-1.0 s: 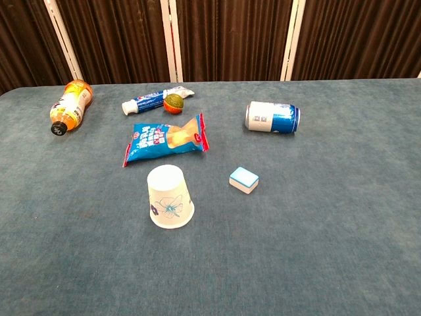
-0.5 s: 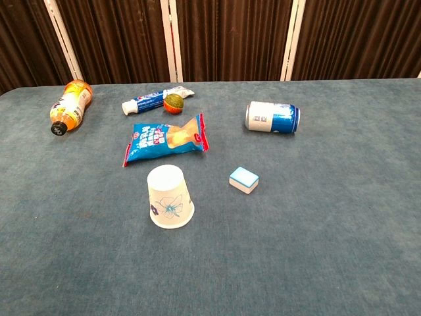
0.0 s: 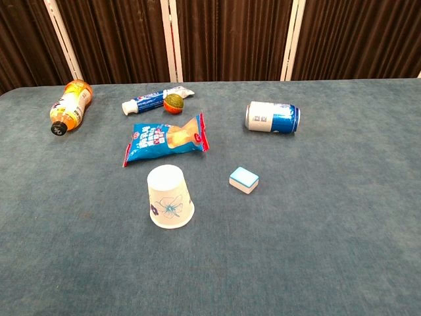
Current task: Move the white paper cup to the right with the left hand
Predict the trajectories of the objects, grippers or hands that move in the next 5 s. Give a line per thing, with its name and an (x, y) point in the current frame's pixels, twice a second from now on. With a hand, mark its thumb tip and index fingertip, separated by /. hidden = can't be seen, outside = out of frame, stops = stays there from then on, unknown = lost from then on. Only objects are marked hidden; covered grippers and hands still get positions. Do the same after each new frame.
white paper cup with flower print: (169, 197) (169, 197) (169, 197) (169, 197) (168, 197) (171, 187) (196, 152) (223, 154) (240, 161) (243, 171) (243, 171)
white robot hand with black fingers: outside (28, 158)/(92, 77) (96, 179)/(161, 114) (133, 199)/(197, 143) (143, 210)/(196, 164) (159, 197)/(186, 173) (185, 160)/(216, 134) (215, 160)/(244, 135) (234, 166)/(261, 141) (237, 174)/(272, 141) (207, 166)/(258, 105)

